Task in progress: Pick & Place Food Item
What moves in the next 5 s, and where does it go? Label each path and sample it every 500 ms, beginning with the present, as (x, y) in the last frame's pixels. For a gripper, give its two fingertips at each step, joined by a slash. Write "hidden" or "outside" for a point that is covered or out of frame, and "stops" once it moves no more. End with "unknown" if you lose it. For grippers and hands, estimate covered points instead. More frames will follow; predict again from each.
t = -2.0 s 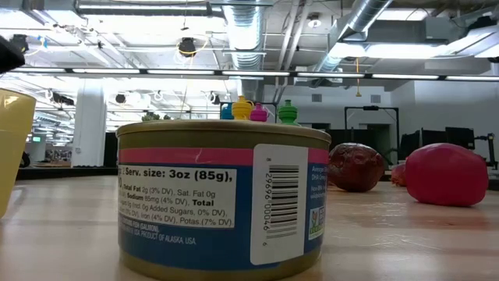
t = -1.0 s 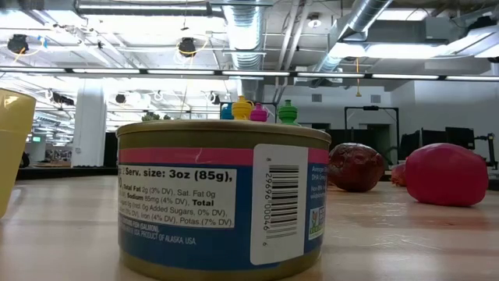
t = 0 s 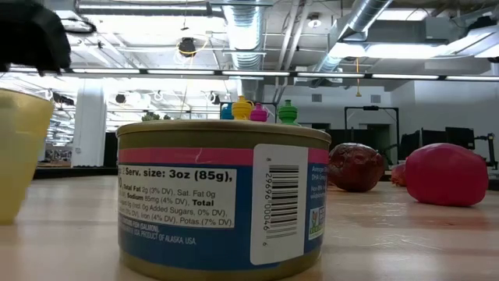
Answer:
blue salmon can: (223, 201) (223, 201) (223, 201) (223, 201) (223, 201) (223, 201) (223, 201) (223, 201) (223, 201) (210, 188) (203, 183)
robot's left gripper: outside outside outside outside (192, 3)/outside (267, 6)/outside (242, 86)/(228, 20) (264, 95)/(234, 8) (255, 130)/(237, 91) (223, 157)/(221, 155) (231, 52)/(240, 29)

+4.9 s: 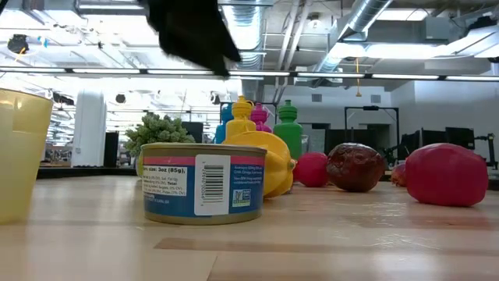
blue salmon can: (203, 183) (203, 183) (203, 183) (203, 183) (203, 183) (203, 183) (203, 183) (203, 183) (204, 183) (203, 179) (199, 166)
robot's left gripper: (230, 77)/(241, 64) outside (242, 128)/(229, 120) (241, 138)/(220, 109) (224, 117)/(180, 118) (206, 123)/(154, 120) (213, 83)/(182, 65) (144, 136)/(159, 126) (159, 165)/(178, 158) (168, 170)/(171, 168) (190, 137)/(190, 137)

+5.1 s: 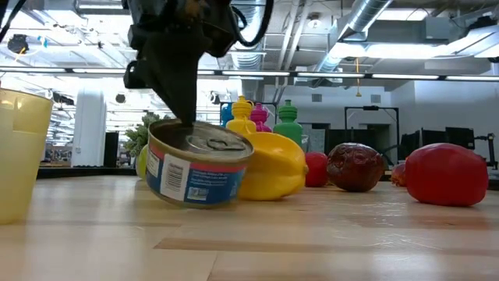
blue salmon can: (198, 164) (183, 176) (183, 176) (184, 177) (177, 177) (158, 175) (156, 163) (146, 166) (134, 173) stops
robot's left gripper: (191, 124)/(191, 124) (189, 98)/(189, 98) (160, 134)/(169, 125) (141, 170)/(158, 164) (146, 176)/(146, 176) (151, 152)/(151, 152) (153, 132)/(153, 132) (150, 124)/(150, 124) (137, 114)/(137, 114) (141, 112)/(142, 102) (154, 113)/(146, 90)

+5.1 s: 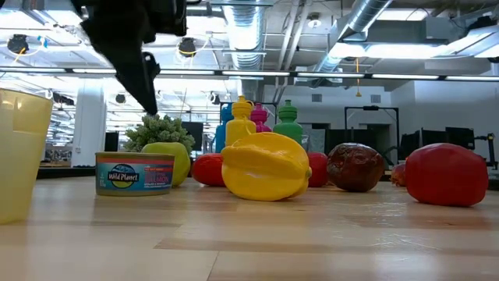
blue salmon can: (134, 174) (134, 174) (134, 174) (131, 166) (130, 155) (134, 157) stops
robot's left gripper: (154, 116)/(147, 98) (116, 154)/(108, 153) (124, 159)/(132, 157) (114, 169)/(116, 168) (113, 174)/(113, 174) (132, 144)/(132, 144) (175, 70)/(179, 45) (163, 32)/outside (142, 76)/(156, 59) (137, 123)/(157, 122) (138, 125)/(163, 124)

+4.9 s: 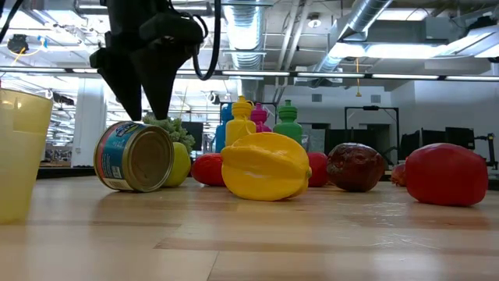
blue salmon can: (134, 157) (133, 157) (142, 157) (120, 62) (109, 3) (134, 2) hidden hidden hidden hidden hidden
robot's left gripper: (138, 123)/(163, 122) (118, 146)/(143, 147) (124, 148)/(139, 147) (81, 59)/(75, 42) outside outside outside outside outside outside outside

